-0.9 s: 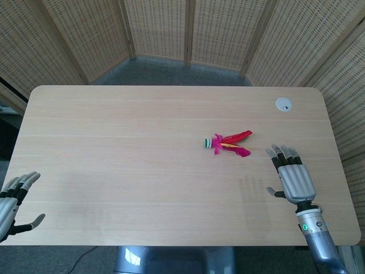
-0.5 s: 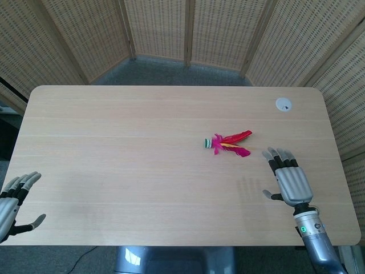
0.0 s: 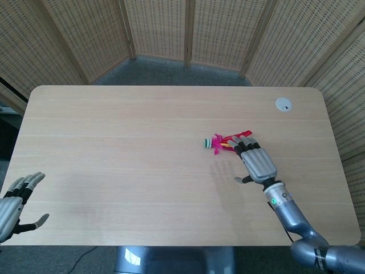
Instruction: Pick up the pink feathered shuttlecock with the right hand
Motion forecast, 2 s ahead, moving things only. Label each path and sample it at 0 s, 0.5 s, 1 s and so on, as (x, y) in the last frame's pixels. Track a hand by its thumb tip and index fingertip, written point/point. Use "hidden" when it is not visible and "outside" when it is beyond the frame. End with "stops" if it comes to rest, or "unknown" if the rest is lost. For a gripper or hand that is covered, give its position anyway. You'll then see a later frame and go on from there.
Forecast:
pink feathered shuttlecock: (228, 144) (228, 144) (228, 144) (230, 148) (240, 148)
right robot hand: (235, 178)/(229, 142) (222, 163)/(216, 131) (217, 156)/(213, 133) (221, 155)/(218, 140) (229, 154)/(228, 139)

